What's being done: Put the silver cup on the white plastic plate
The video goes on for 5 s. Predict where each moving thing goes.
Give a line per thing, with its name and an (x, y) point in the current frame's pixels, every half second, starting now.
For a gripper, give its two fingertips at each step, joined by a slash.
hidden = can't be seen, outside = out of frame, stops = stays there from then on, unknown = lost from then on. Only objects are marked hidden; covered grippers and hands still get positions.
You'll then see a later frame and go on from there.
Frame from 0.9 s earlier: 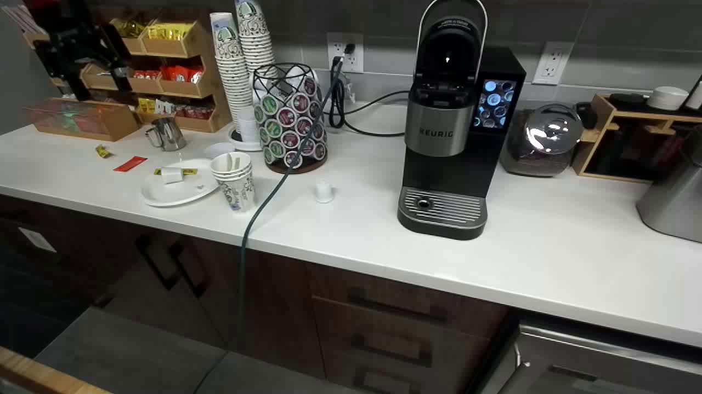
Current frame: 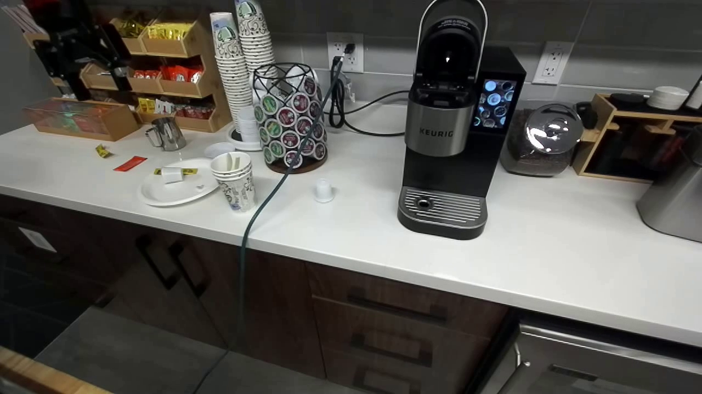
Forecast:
gripper: (127, 91)/(89, 100) (127, 91)/(89, 100) (127, 91)/(89, 100) (127, 92)/(89, 100) (106, 105)/(83, 108) (107, 124)/(90, 123) (108, 120)/(88, 110) (127, 139)/(104, 131) (144, 132)/(123, 127) (159, 134)/(147, 131) (158, 133)/(154, 132)

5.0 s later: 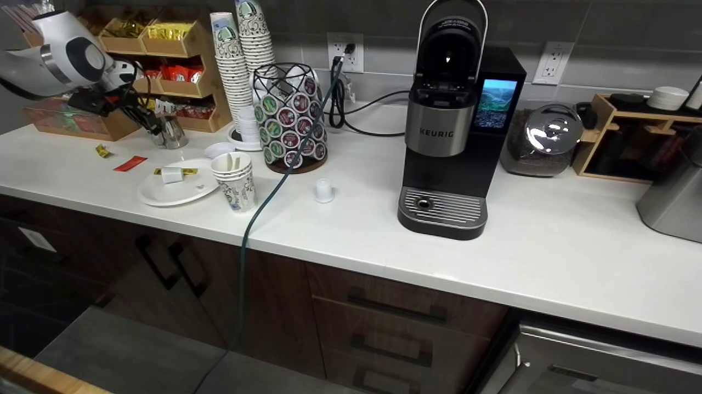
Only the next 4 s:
silver metal cup: (169, 132) (160, 129) (151, 125) (144, 133) (142, 135) (164, 145) (179, 162) (186, 169) (183, 171)
gripper: (158, 133)/(154, 132) (147, 130)/(144, 129) (139, 119)/(135, 118) (130, 133)/(124, 132) (127, 134)/(121, 134) (152, 145)/(146, 144) (168, 163)/(162, 163) (174, 170)/(169, 170) (172, 172)/(166, 171)

